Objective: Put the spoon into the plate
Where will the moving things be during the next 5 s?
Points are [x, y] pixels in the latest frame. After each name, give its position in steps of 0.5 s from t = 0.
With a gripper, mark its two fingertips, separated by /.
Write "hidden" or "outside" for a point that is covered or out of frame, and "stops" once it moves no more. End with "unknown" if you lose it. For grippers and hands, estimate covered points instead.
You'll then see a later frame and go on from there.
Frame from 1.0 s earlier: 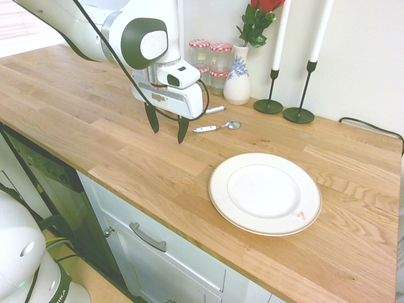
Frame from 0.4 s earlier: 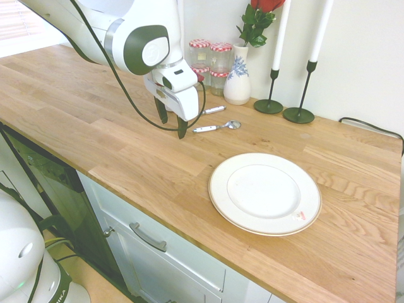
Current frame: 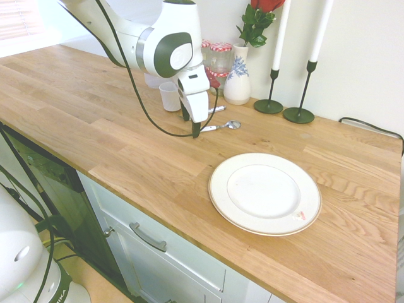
metal spoon with white handle: [217, 127] [217, 127] [217, 127] [217, 127] [217, 127] [218, 126] [217, 125] [217, 124] [218, 120] [223, 123] [240, 151]
gripper: [195, 135]/[187, 119] [206, 133]/[198, 119] [208, 136]/[199, 122] [206, 134]/[198, 120] [203, 132]/[197, 122] [202, 130]/[199, 126] [201, 128]/[200, 127] [200, 127]/[200, 126] [201, 117]/[200, 117] [207, 117]/[207, 117] [216, 151]/[215, 150]

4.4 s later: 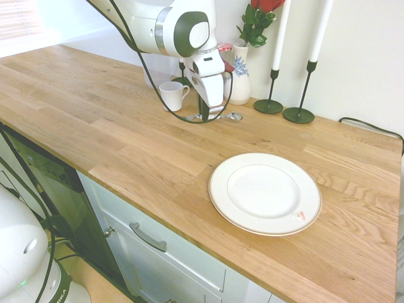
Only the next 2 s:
metal spoon with white handle: [220, 117] [237, 146] [254, 175] [262, 189] [260, 190]
gripper: [204, 117]/[204, 117] [215, 140]/[215, 139] [231, 182]/[231, 181] [239, 193]/[238, 192] [239, 194]/[239, 193]

